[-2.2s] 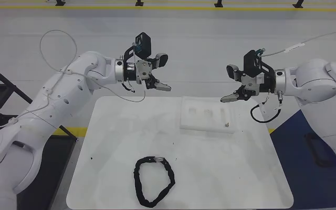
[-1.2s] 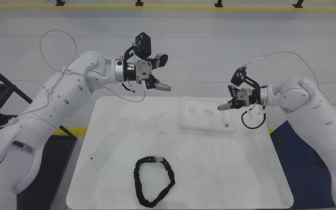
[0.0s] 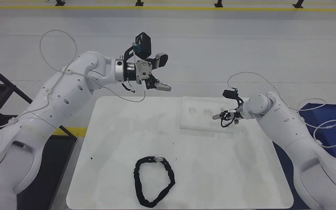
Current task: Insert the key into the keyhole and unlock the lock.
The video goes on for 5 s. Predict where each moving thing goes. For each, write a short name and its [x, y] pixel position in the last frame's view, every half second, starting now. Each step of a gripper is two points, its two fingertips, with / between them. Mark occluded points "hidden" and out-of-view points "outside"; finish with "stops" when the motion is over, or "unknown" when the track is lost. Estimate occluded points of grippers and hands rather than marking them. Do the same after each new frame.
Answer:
small metal key: [227, 125] [227, 125] [227, 125] [227, 125] [227, 125] [228, 123] [229, 121] hidden [217, 117] [211, 118] [211, 118]
robot's left gripper: [167, 58]/[170, 91] [167, 58]/[170, 91] [167, 58]/[170, 91] [167, 58]/[170, 91] [167, 58]/[170, 91] [167, 58]/[170, 91] [167, 58]/[170, 91] [167, 58]/[170, 91] [167, 58]/[170, 91] [167, 58]/[170, 91] [169, 68]/[172, 100]
robot's right gripper: [212, 118]/[233, 120] [210, 118]/[232, 119] [211, 123]/[235, 121] [221, 126]/[231, 125] [222, 126]/[228, 125] [226, 125]/[226, 125] [226, 118]/[227, 118] [223, 115]/[224, 115] [216, 117]/[216, 117] [212, 117]/[212, 117] [212, 117]/[212, 117]

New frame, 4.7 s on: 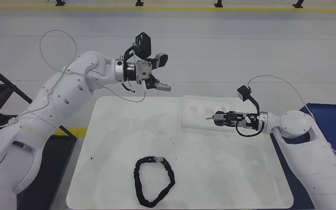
black chain lock: [154, 181] [154, 181] [154, 181] [154, 181] [154, 181] [154, 181] [154, 181] [154, 181] [154, 181] [155, 180] [155, 173]
robot's left gripper: [167, 58]/[170, 91] [171, 83]/[173, 114] [174, 112]/[173, 142] [165, 126]/[162, 154] [164, 131]/[161, 159] [160, 129]/[159, 156] [154, 138]/[153, 168] [155, 143]/[154, 173] [158, 151]/[157, 167] [159, 157]/[159, 158] [163, 148]/[162, 150]

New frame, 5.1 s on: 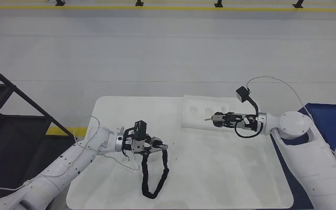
small metal key: [210, 119] [204, 125] [204, 125] [204, 124] [205, 123] [203, 128] [197, 130] [195, 129] stops
black chain lock: [155, 171] [162, 148] [165, 144] [167, 141] [170, 138] [183, 146] [185, 142] stops
robot's left gripper: [162, 145]/[162, 147] [166, 131]/[166, 133] [170, 125]/[170, 128] [170, 126]/[170, 128] [175, 122]/[175, 125] [186, 128]/[186, 131] stops
robot's right gripper: [211, 118]/[211, 118] [205, 124]/[205, 125] [205, 121]/[205, 121] [205, 121]/[205, 121] [205, 122]/[205, 122] [203, 127]/[204, 127] [196, 130]/[197, 130] [195, 129]/[196, 128] stops

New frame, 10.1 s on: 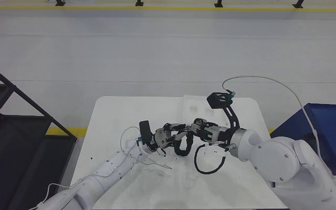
small metal key: [190, 128] [190, 128] [190, 128] [189, 128] [189, 126] [191, 127] [194, 127] [189, 151] [186, 166] stops
black chain lock: [183, 141] [182, 141] [182, 141] [183, 141] [182, 140] [182, 141] [182, 142] [174, 134] [165, 128] [156, 128] [151, 132]
robot's left gripper: [185, 126]/[186, 129] [186, 126]/[186, 128] [186, 126]/[187, 128] [186, 126]/[187, 128] [185, 124]/[186, 127] [184, 125]/[185, 128] [186, 128]/[187, 130] [178, 120]/[179, 122] [167, 112]/[168, 114] [156, 111]/[157, 114] [153, 112]/[153, 115]
robot's right gripper: [190, 126]/[191, 125] [190, 126]/[191, 126] [190, 127]/[190, 126] [189, 126]/[190, 126] [190, 125]/[190, 125] [193, 124]/[193, 124] [193, 122]/[195, 122] [197, 121]/[197, 121] [199, 136]/[199, 136] [192, 156]/[192, 156] [182, 161]/[187, 161]

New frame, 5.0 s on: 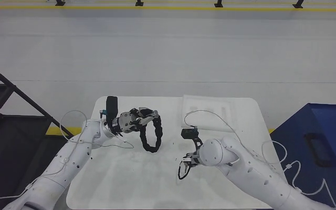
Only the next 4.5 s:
small metal key: [186, 166] [186, 166] [186, 166] [190, 162] [190, 162] [190, 162] [191, 160] [191, 155] [202, 138] [223, 126]
robot's right gripper: [182, 161]/[187, 161] [181, 160]/[188, 160] [181, 159]/[187, 159] [185, 157]/[185, 157] [186, 153]/[193, 153] [188, 156]/[197, 156] [193, 158]/[193, 158] [192, 154]/[192, 154] [196, 133]/[196, 133] [222, 120]/[223, 120]

